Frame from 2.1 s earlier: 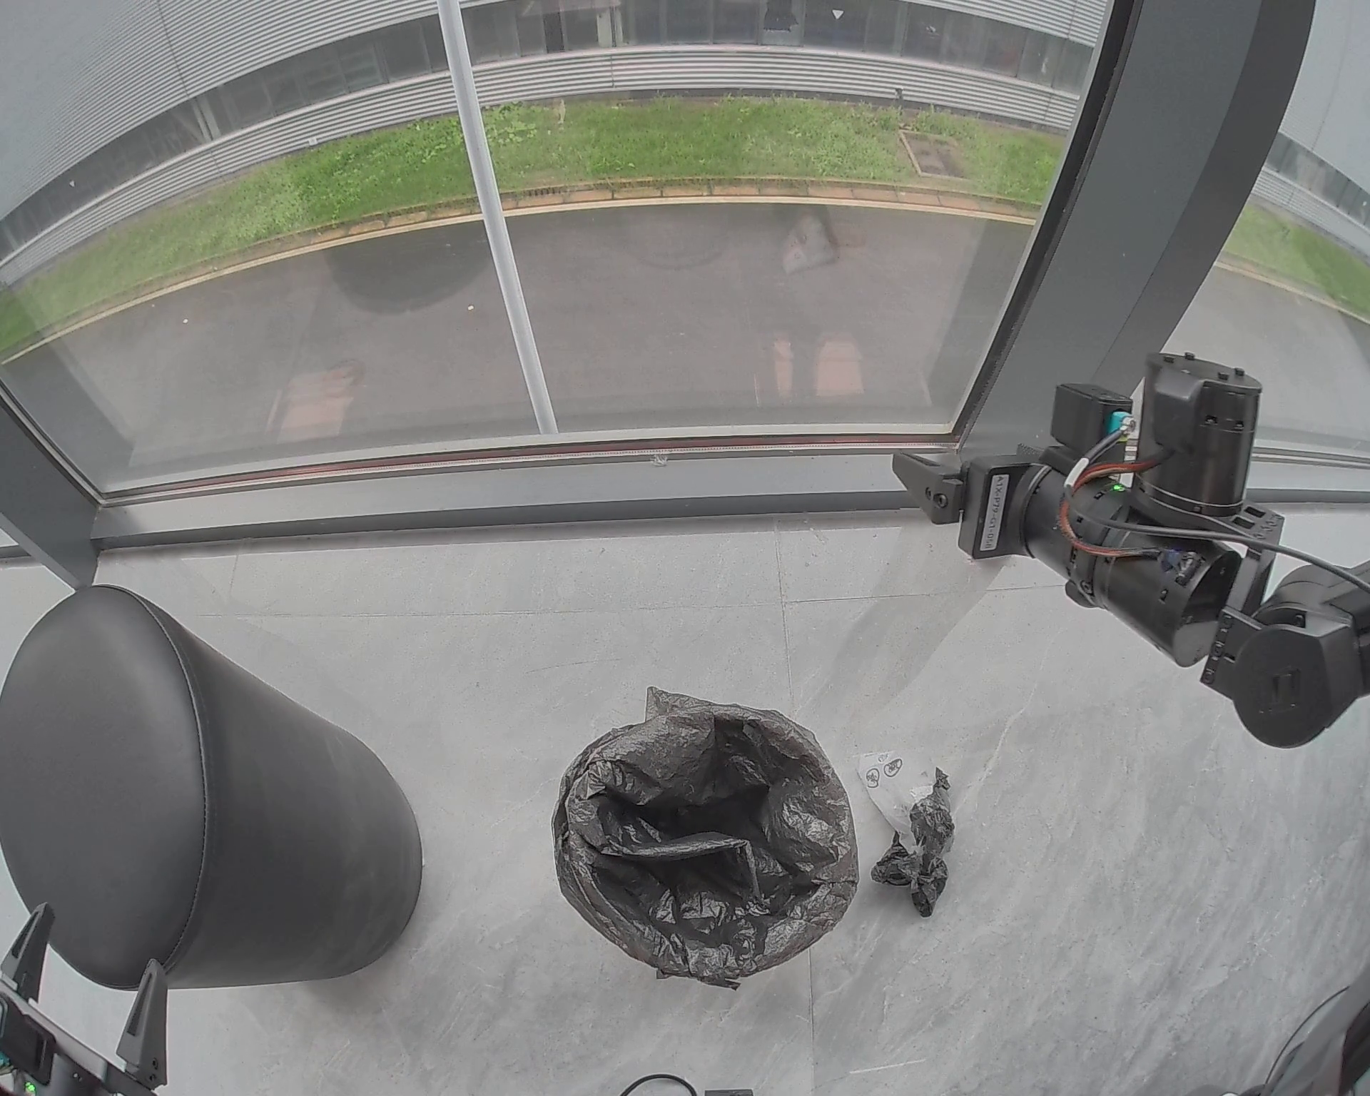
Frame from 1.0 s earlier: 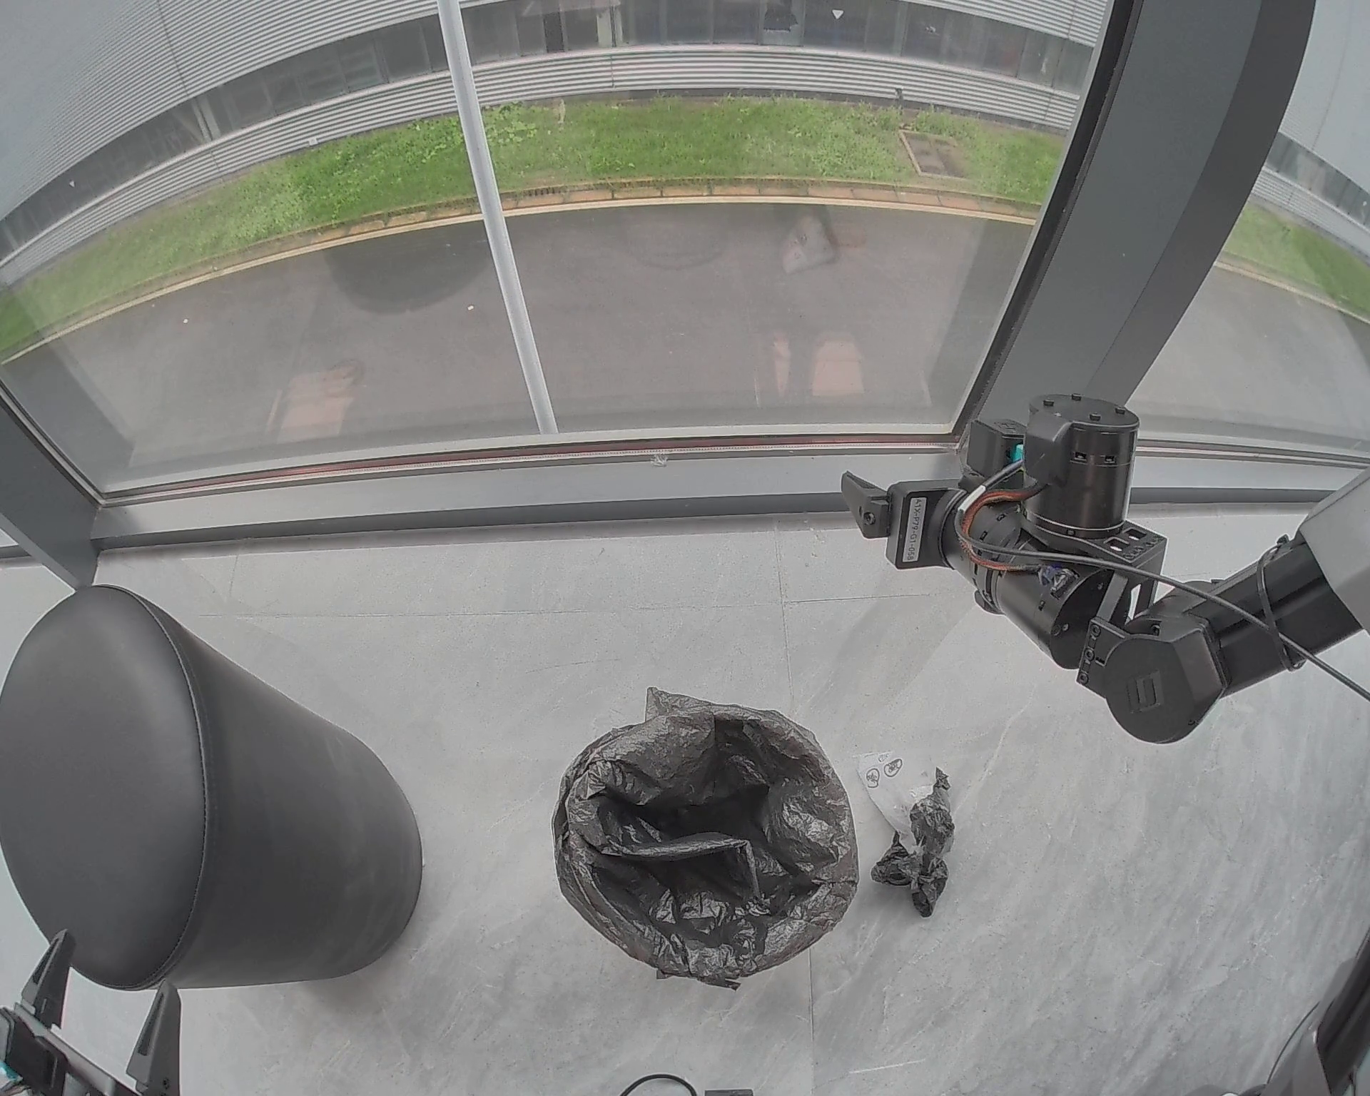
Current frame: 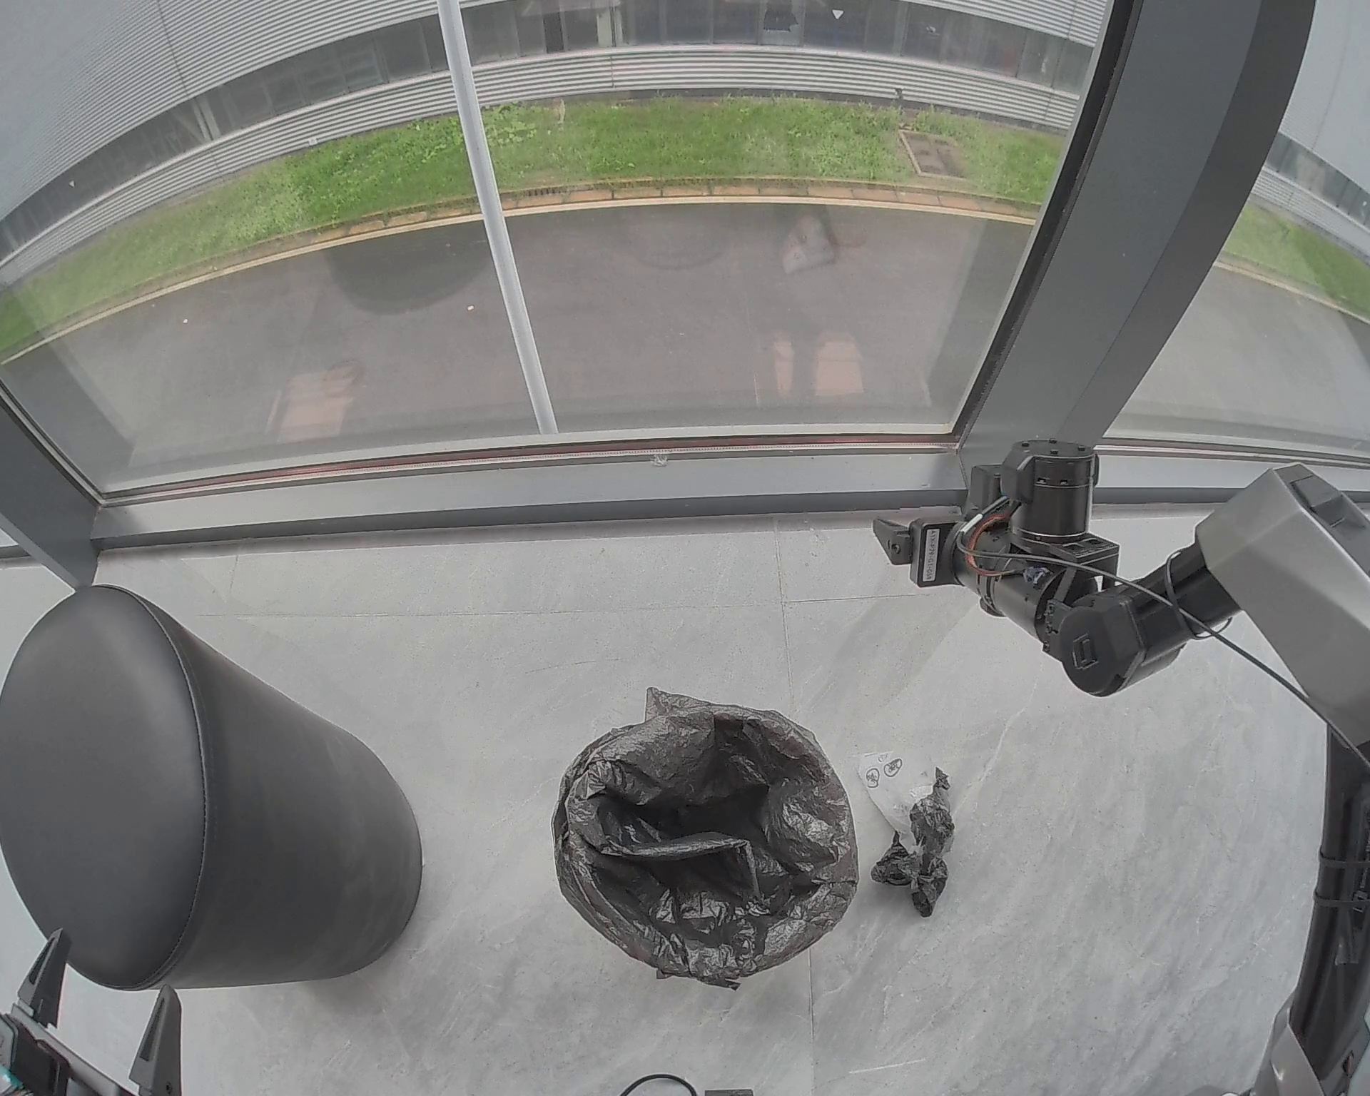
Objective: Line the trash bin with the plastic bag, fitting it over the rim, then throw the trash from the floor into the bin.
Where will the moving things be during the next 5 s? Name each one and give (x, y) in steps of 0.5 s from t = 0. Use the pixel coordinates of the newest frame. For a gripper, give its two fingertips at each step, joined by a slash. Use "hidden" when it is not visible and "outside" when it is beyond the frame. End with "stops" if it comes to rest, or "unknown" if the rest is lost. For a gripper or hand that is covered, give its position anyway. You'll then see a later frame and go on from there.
black and white crumpled trash: (910, 831) (910, 831) (901, 918) (910, 946) (916, 959) (923, 953) (922, 862) (921, 772) (864, 747) (770, 766) (718, 787)
robot's right gripper: (881, 525)/(972, 519) (835, 620)/(919, 607) (861, 878)/(936, 852) (893, 915)/(969, 898) (916, 912)/(949, 903) (933, 904)/(941, 903) (943, 810)/(951, 808) (959, 679)/(967, 677) (837, 646)/(847, 640) (735, 671)/(746, 664) (667, 666)/(676, 657)

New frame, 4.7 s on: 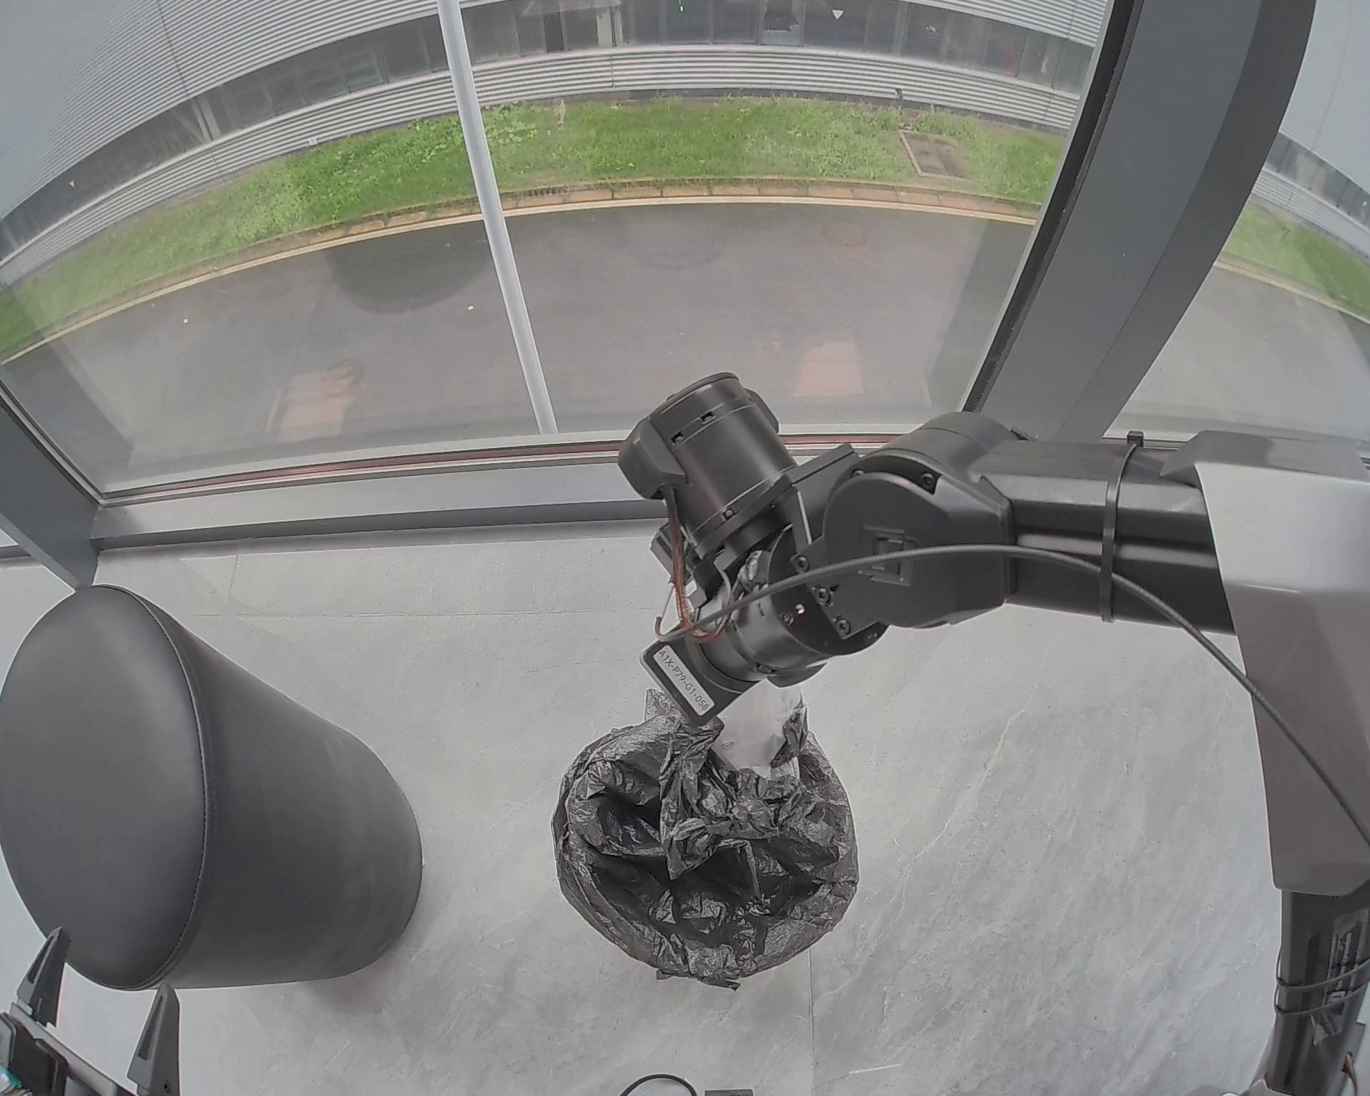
black and white crumpled trash: (732, 773) (709, 796) (711, 809) (728, 837) (728, 837) (729, 839) (733, 843) (738, 849) (742, 855) stops
robot's right gripper: (701, 653)/(711, 645) (663, 675)/(672, 665) (617, 704)/(709, 613) (616, 727)/(708, 632) (660, 748)/(669, 738) (687, 775)/(689, 772) (712, 812)/(715, 809) (724, 823)/(726, 821) (733, 838)/(735, 835) (735, 846)/(738, 844) (749, 848)/(751, 845)

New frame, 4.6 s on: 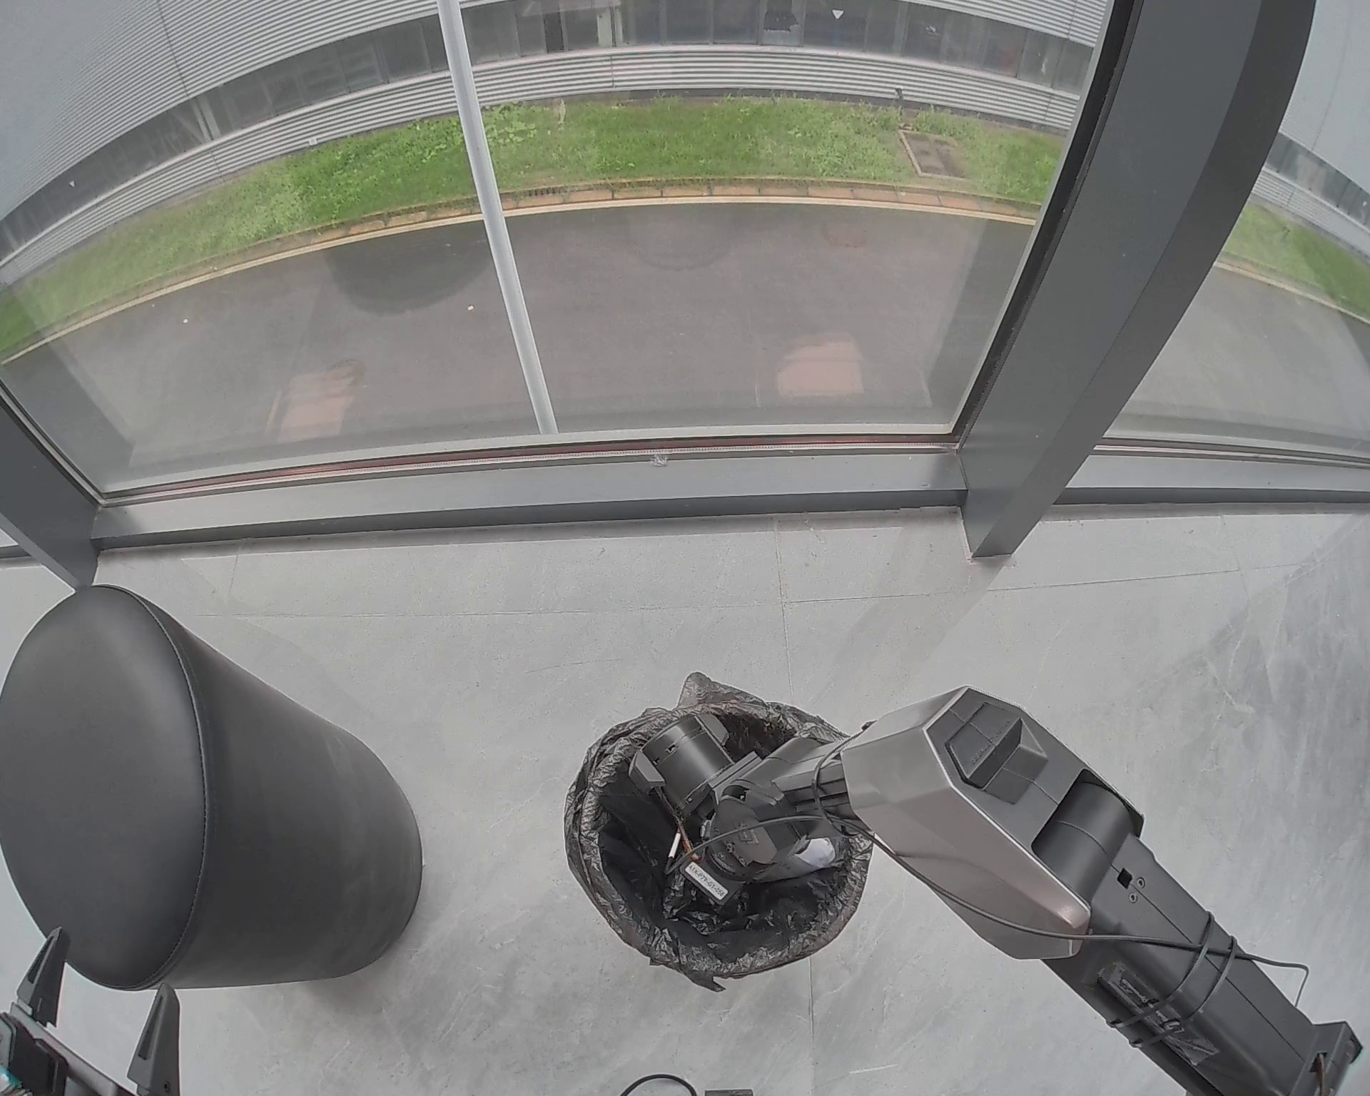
robot's right gripper: (737, 848)/(739, 846) (750, 850)/(752, 847) (754, 854)/(756, 852) (728, 827)/(730, 825) (742, 825)/(745, 822) (756, 824)/(759, 822) (719, 805)/(722, 803) (699, 747)/(701, 744) (769, 581)/(773, 577) (1163, 374)/(1167, 371) outside

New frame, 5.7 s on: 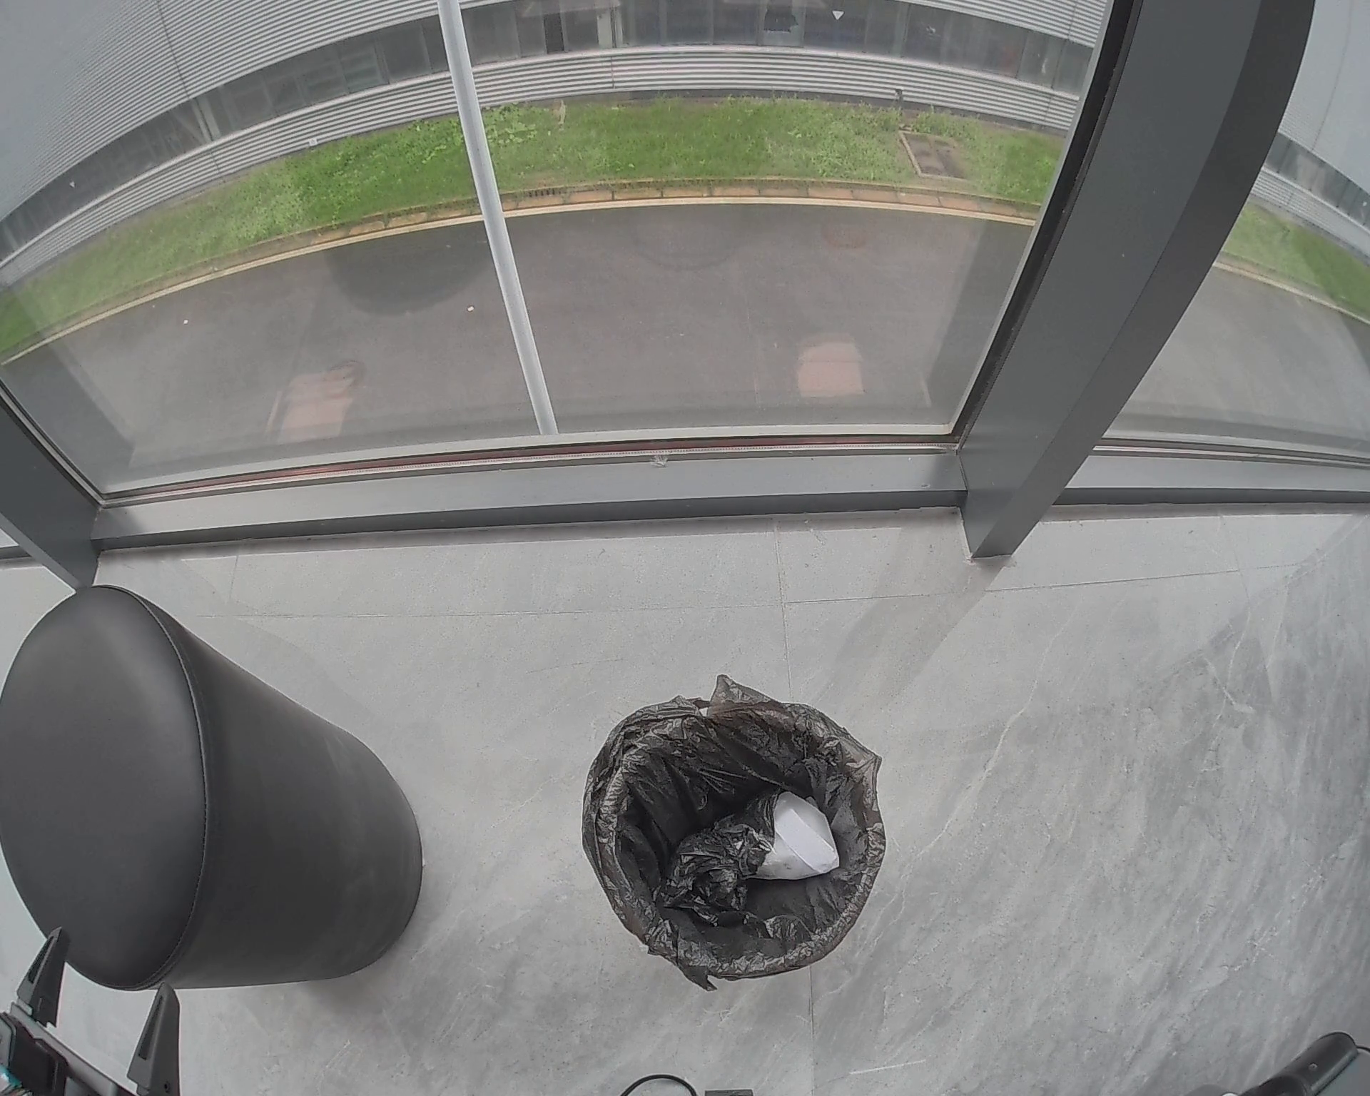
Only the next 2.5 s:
robot's right gripper: outside outside outside (1363, 863)/(1365, 861) (1355, 870)/(1358, 868) (1335, 889)/(1337, 887)

